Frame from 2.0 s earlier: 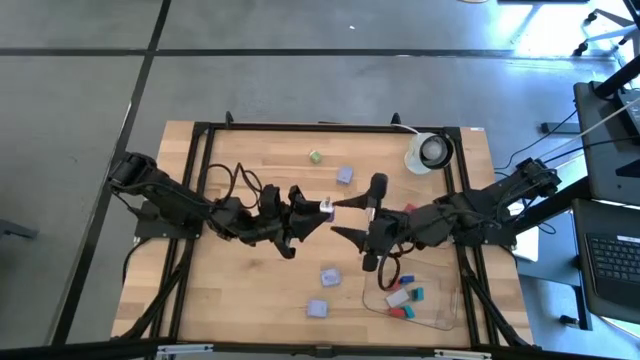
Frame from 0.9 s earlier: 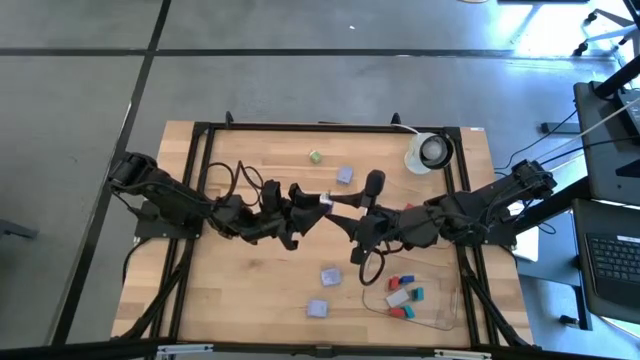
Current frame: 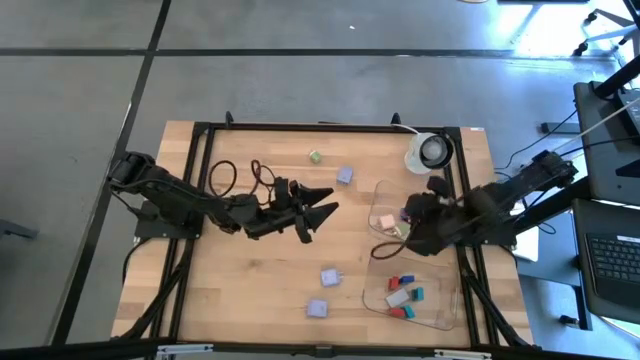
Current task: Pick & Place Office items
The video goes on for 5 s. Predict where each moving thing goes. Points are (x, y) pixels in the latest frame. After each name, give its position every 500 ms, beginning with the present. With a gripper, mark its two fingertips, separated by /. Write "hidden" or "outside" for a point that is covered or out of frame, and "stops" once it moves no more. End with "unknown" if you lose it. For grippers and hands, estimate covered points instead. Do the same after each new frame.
lavender wall charger: (330, 277) (330, 277) (330, 277) (330, 277) (330, 277) (330, 277) (330, 277) (330, 276) (342, 268) (350, 251) (349, 220)
robot's left gripper: (334, 190)/(338, 204) (323, 217)/(333, 227) (316, 252)/(327, 260) (324, 275)/(326, 294) (326, 267)/(327, 287) (329, 265)/(330, 284) (330, 270)/(329, 288) (327, 267)/(327, 286) (332, 265)/(332, 278) (352, 248)/(355, 262) (336, 210)/(345, 222)
robot's right gripper: (404, 216)/(408, 205) (404, 224)/(410, 216) (395, 222)/(403, 213) (395, 232)/(407, 220) (381, 228)/(394, 217) (372, 214)/(386, 202) (373, 213)/(386, 200) (373, 215)/(386, 201) (374, 216)/(386, 201) (375, 214)/(387, 201) (383, 201)/(392, 191)

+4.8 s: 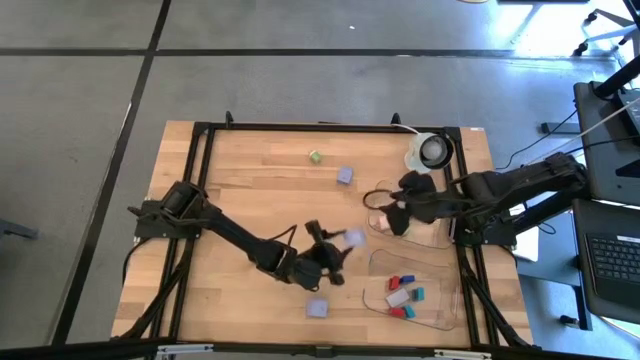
lavender wall charger: (354, 237) (343, 199) (343, 185) (345, 178) (348, 180) (350, 181) (353, 180) (366, 177) (400, 168) (411, 183) hidden
robot's left gripper: (348, 234)/(353, 248) (332, 196)/(344, 208) (333, 184)/(345, 199) (334, 173)/(347, 187) (338, 177)/(350, 191) (339, 180)/(351, 194) (338, 179)/(352, 196) (333, 180)/(351, 197) (340, 196)/(355, 213) (344, 214)/(357, 231) (343, 215)/(356, 232)
robot's right gripper: (380, 208)/(391, 197) (379, 194)/(385, 184) (373, 196)/(376, 185) (358, 194)/(361, 186) (348, 181)/(353, 173) (341, 183)/(345, 178) (341, 184)/(344, 180) (358, 177)/(361, 172) (391, 169)/(395, 165) (403, 193)/(409, 189) (402, 213)/(408, 207)

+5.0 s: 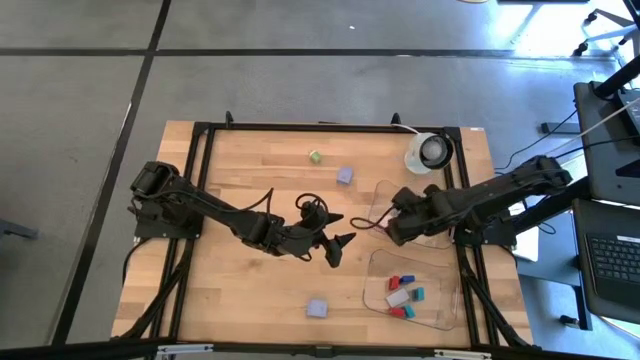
lavender wall charger: (317, 308) (317, 308) (317, 308) (317, 308) (317, 308) (319, 309) (320, 308) (327, 290) (346, 235) (355, 199) (348, 187)
robot's left gripper: (343, 216)/(356, 233) (347, 232)/(356, 249) (347, 236)/(356, 253) (328, 269)/(328, 291) (320, 291)/(314, 313) (322, 297)/(318, 320) (320, 296)/(318, 315) (325, 289)/(324, 304) (351, 232)/(356, 249) (357, 188)/(363, 205) (356, 186)/(363, 202)
robot's right gripper: (402, 214)/(408, 209) (405, 226)/(411, 220) (400, 228)/(407, 221) (396, 231)/(410, 218) (383, 229)/(398, 214) (383, 231)/(397, 215) (383, 231)/(397, 215) (383, 231)/(397, 215) (382, 230)/(396, 213) (374, 230)/(388, 214) (357, 232)/(370, 215)

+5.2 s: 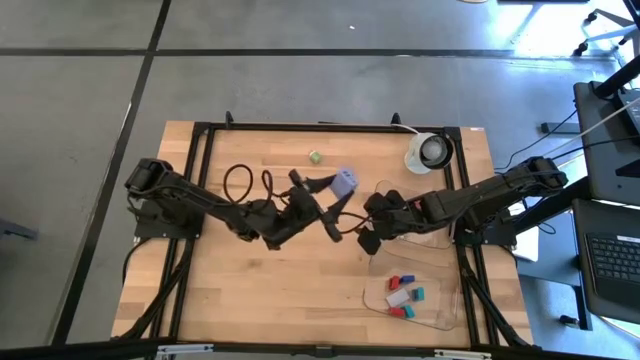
lavender wall charger: (343, 183) (343, 205) (339, 213) (331, 204) (332, 193) (337, 189) (338, 188) hidden hidden hidden (433, 231)
robot's left gripper: (344, 177)/(354, 192) (322, 178)/(335, 191) (343, 208)/(351, 222) (325, 197)/(335, 208) (327, 188)/(335, 202) (338, 184)/(344, 199) (338, 180)/(345, 195) (337, 186)/(347, 204) (327, 190)/(338, 207) (326, 184)/(337, 200) (321, 165)/(335, 177)
robot's right gripper: (355, 230)/(367, 213) (350, 218)/(363, 203) (350, 229)/(362, 213) (357, 204)/(369, 190) (342, 198)/(353, 189) (333, 196)/(342, 188) (335, 194)/(339, 191) (352, 195)/(357, 191) (403, 214)/(408, 210) (410, 216)/(418, 211) (405, 218)/(419, 202)

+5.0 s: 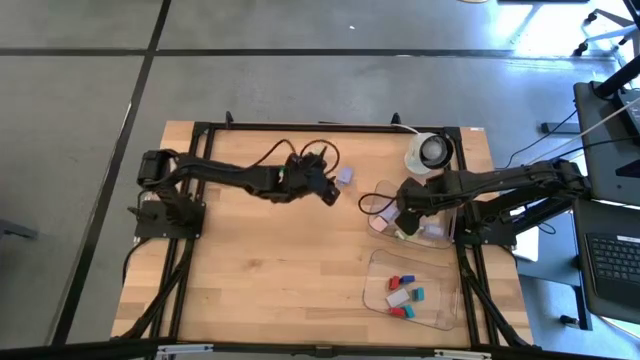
small green charger: hidden hidden hidden hidden hidden (348, 141) (350, 144) (353, 148) (354, 155) (343, 159) (335, 162)
robot's left gripper: (321, 165)/(335, 177) (310, 145)/(323, 153) (311, 147)/(322, 155) (314, 153)/(324, 161) (317, 155)/(321, 159) (335, 149)/(339, 152) (354, 137)/(357, 145) (353, 144)/(357, 153) (352, 149)/(356, 158) (340, 157)/(344, 165) (331, 156)/(334, 166)
robot's right gripper: (405, 218)/(419, 202) (397, 197)/(411, 181) (384, 177)/(399, 165) (385, 170)/(402, 159) (385, 170)/(402, 159) (383, 168)/(400, 158) (378, 164)/(393, 152) (374, 160)/(390, 149) (364, 174)/(376, 163) (362, 193)/(368, 175) (346, 170)/(354, 165)

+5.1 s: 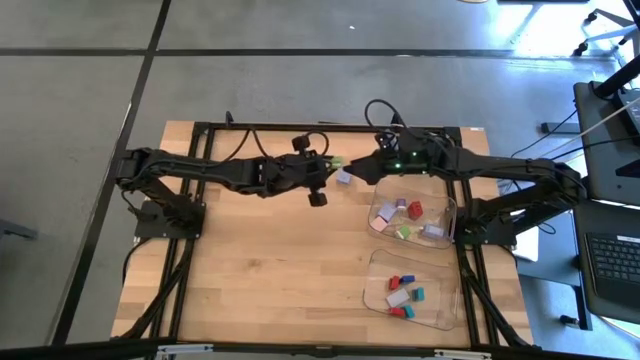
small green charger: (336, 162) (342, 164) (343, 163) (354, 154) hidden hidden hidden hidden (396, 226) stops
robot's left gripper: (332, 157)/(335, 167) (340, 159)/(342, 169) (340, 159)/(343, 170) (338, 155)/(344, 171) (330, 139)/(340, 152) (325, 147)/(336, 157) (332, 162)/(342, 171) (332, 164)/(343, 172) (338, 164)/(353, 172) (339, 167)/(353, 177) (338, 171)/(350, 180)
robot's right gripper: (344, 168)/(352, 163) (336, 168)/(343, 163) (338, 166)/(341, 164) (354, 161)/(358, 158) (405, 192)/(411, 187) (398, 210)/(403, 205) (395, 211)/(402, 206) (394, 212)/(403, 203) (395, 188)/(405, 175) stops

